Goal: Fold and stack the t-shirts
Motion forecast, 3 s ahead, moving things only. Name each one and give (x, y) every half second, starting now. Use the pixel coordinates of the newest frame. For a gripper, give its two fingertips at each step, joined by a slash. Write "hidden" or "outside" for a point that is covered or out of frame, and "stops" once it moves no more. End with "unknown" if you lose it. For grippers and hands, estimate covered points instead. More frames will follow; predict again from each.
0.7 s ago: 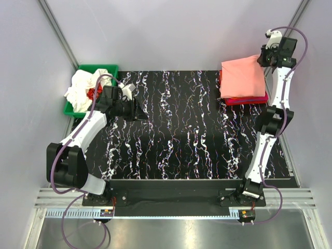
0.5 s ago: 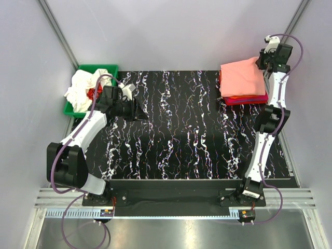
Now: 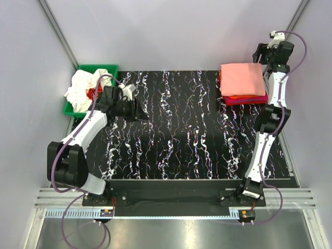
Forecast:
robot's left gripper: (144, 119)/(149, 119) (144, 119)/(149, 118) (145, 117)/(150, 116) (146, 117)/(151, 116) (143, 109)/(148, 110) (138, 105)/(148, 109) (140, 104)/(150, 108)
robot's right gripper: (253, 55)/(264, 55) (258, 54)/(260, 55) (252, 70)/(253, 70) (260, 61)/(263, 62) (221, 58)/(234, 63) (218, 105)/(230, 111) (221, 103)/(235, 110)

